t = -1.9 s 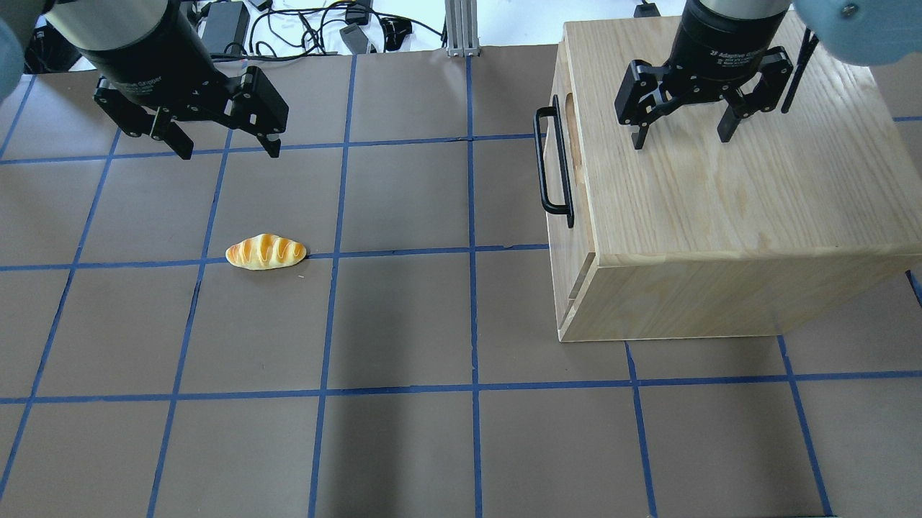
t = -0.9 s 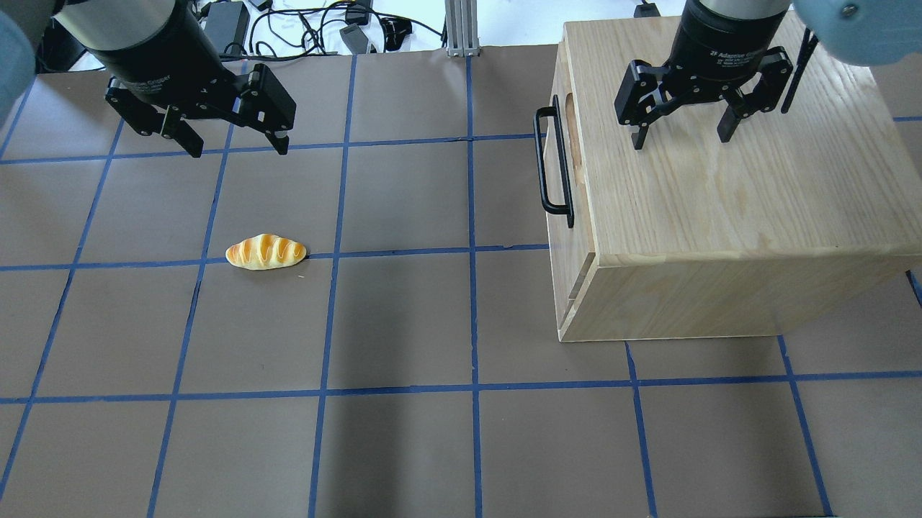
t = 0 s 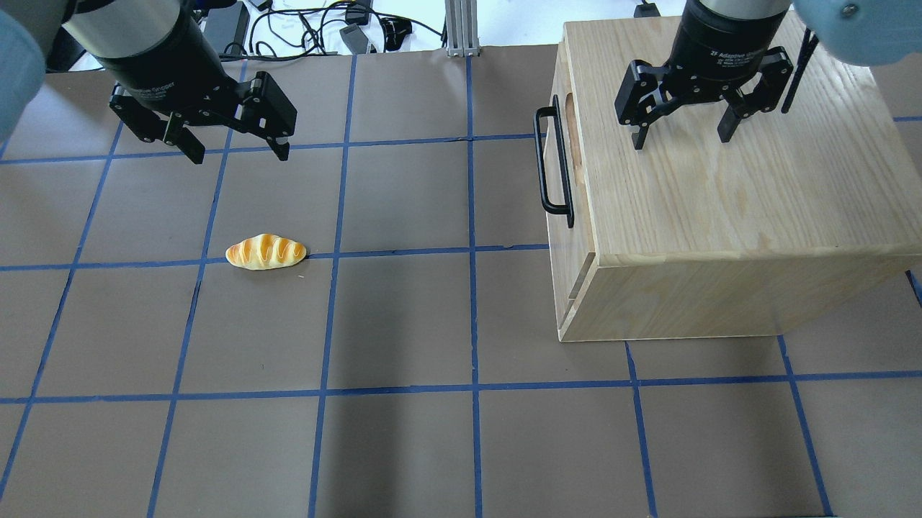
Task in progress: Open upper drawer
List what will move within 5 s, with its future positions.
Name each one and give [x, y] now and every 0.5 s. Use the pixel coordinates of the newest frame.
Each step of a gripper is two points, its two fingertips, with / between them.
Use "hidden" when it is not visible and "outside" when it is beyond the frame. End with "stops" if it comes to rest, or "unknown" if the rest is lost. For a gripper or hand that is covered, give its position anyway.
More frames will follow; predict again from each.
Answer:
robot's left gripper: [205, 158]/[283, 155] [205, 155]/[283, 152] [206, 154]/[284, 151] [209, 154]/[287, 151] [291, 140]/[359, 121] [409, 147]/[472, 125] [463, 160]/[524, 140] [487, 169]/[547, 147] [491, 176]/[550, 154] [501, 180]/[559, 157] [500, 179]/[559, 156]

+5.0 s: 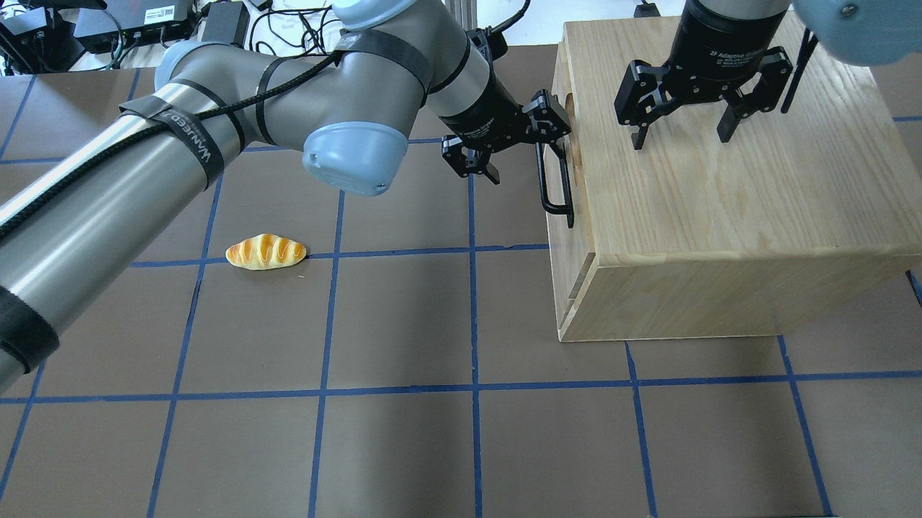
wooden upper drawer with black handle: [694, 168] [694, 168] [694, 168] [688, 168] [675, 169] [660, 170] [635, 170] [609, 171] [581, 171] [566, 172] [553, 173]
robot's left gripper: [500, 179]/[559, 156] [491, 175]/[549, 152] [490, 181]/[547, 158] [484, 183]/[542, 163] [471, 182]/[528, 167] [458, 186]/[515, 173] [435, 181]/[492, 168] [409, 188]/[466, 174] [380, 187]/[437, 172] [364, 187]/[420, 171] [353, 190]/[409, 172]

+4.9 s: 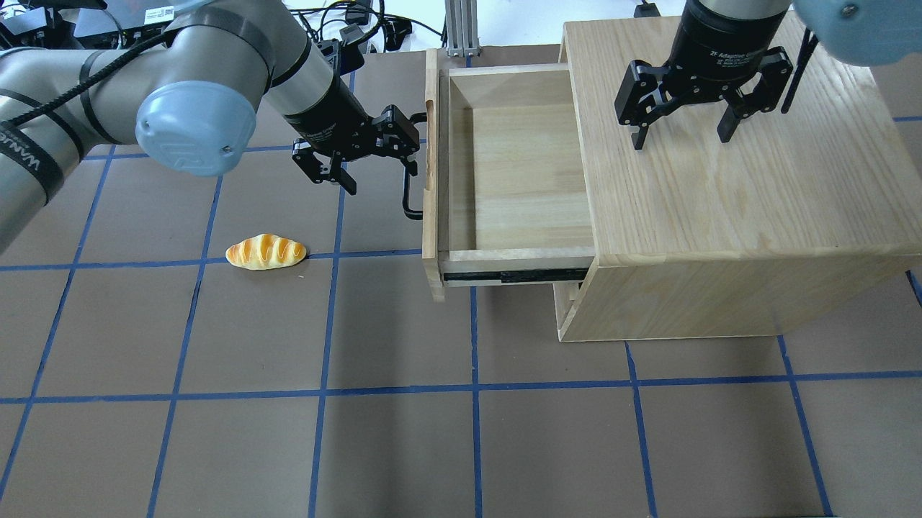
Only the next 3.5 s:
robot's left gripper: [357, 189]/[413, 172] [344, 190]/[400, 172] [330, 189]/[387, 169] [262, 185]/[325, 169] [177, 169]/[255, 161] [170, 151]/[252, 149] [168, 139]/[249, 137] [170, 139]/[250, 140]

